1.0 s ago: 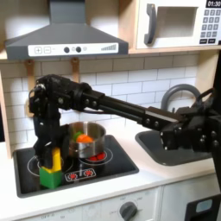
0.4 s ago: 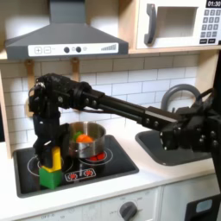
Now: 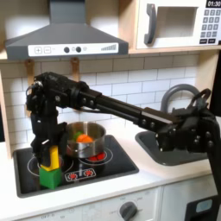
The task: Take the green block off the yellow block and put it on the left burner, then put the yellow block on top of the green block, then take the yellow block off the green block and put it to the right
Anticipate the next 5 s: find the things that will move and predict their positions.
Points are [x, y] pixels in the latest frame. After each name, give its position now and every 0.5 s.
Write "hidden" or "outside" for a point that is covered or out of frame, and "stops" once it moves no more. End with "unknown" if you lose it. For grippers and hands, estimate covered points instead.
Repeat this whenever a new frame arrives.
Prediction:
gripper: [52, 155] [51, 154] [51, 156] [51, 158] [52, 161] [52, 161] [51, 149] [51, 144] [53, 142] [52, 137] [61, 144]

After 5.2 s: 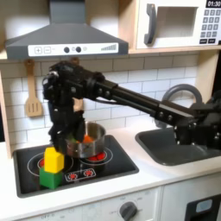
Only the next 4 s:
yellow block: [54, 160] [64, 161] [74, 162] [78, 163] stops
gripper: [70, 142] [71, 142] [70, 141] [70, 141] [79, 145] [97, 141] [113, 144] [130, 151] [130, 151]

